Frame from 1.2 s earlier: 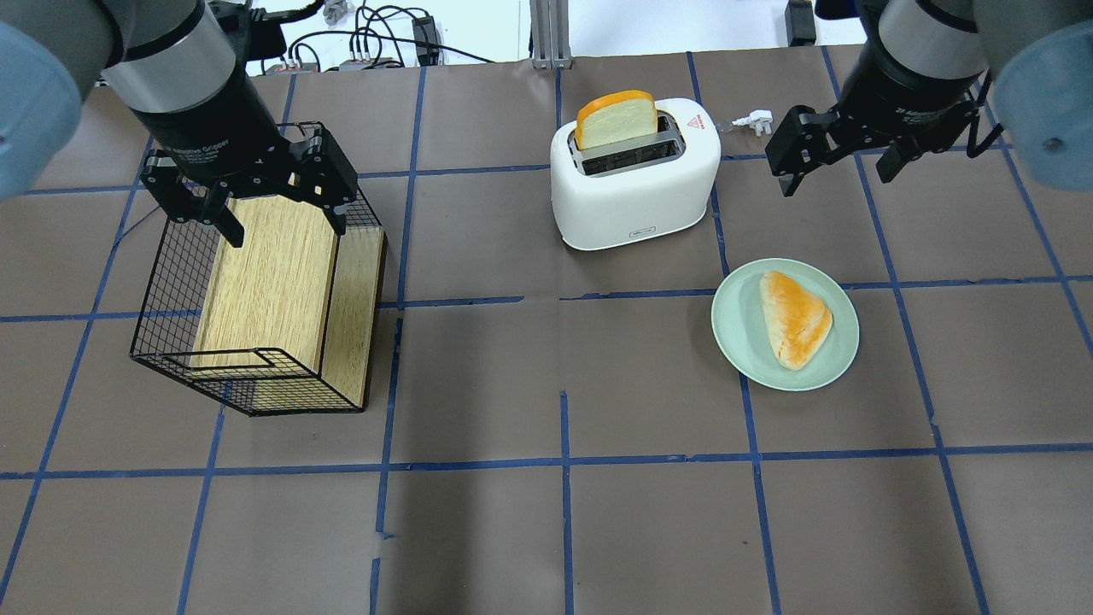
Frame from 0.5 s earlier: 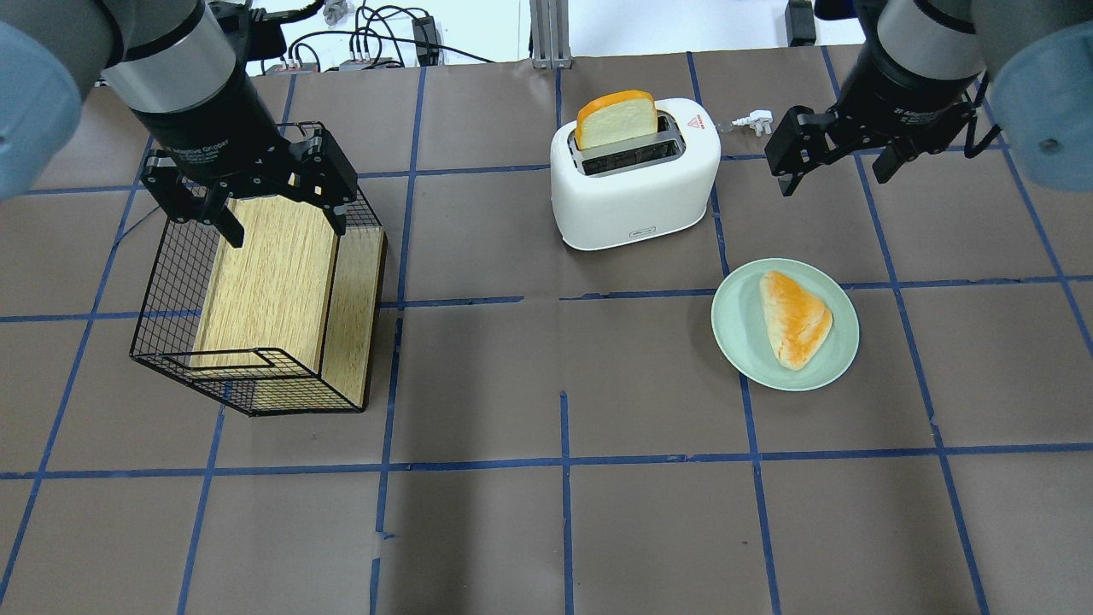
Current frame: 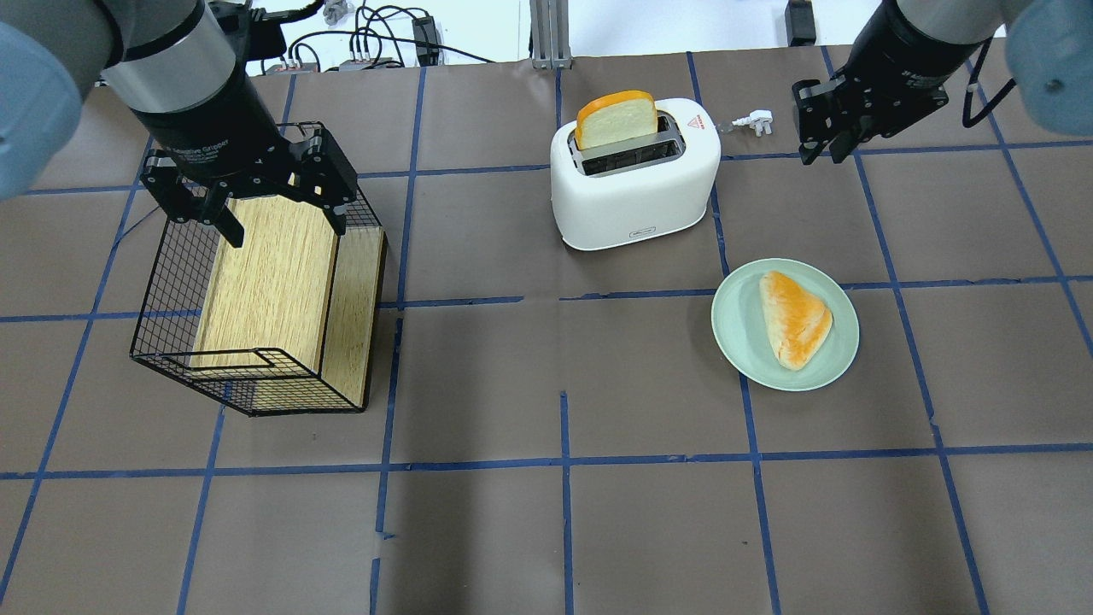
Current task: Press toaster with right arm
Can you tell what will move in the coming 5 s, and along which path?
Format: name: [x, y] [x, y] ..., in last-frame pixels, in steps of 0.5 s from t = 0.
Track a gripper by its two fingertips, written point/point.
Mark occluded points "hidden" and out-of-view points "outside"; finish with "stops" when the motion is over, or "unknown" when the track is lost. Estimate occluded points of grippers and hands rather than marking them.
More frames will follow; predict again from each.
right gripper: [808, 162]/[835, 161] [775, 123]/[782, 122] [740, 109]/[747, 109] [733, 117]/[739, 117] [727, 125]/[732, 125] [722, 136]/[728, 136] [721, 145]/[728, 145] [721, 150]/[728, 150] [725, 140]/[737, 140] [733, 120]/[761, 116] [749, 98]/[815, 83]

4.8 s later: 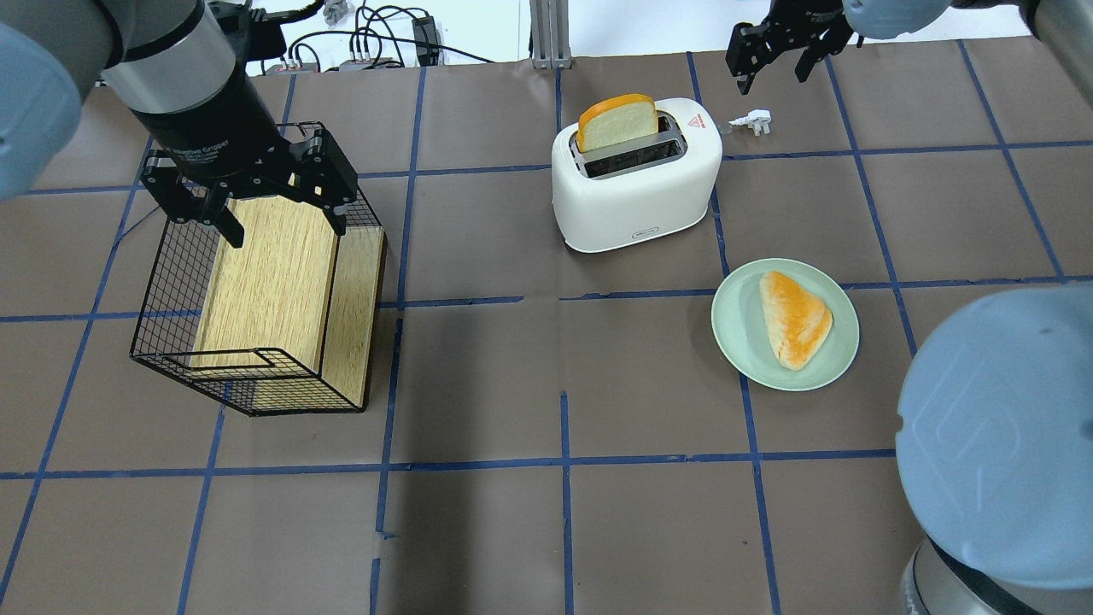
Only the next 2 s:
right gripper: [745, 92]/[801, 79] [756, 106]/[837, 89] [773, 145]/[865, 129] [779, 172]/[874, 158] [779, 176]/[874, 161]

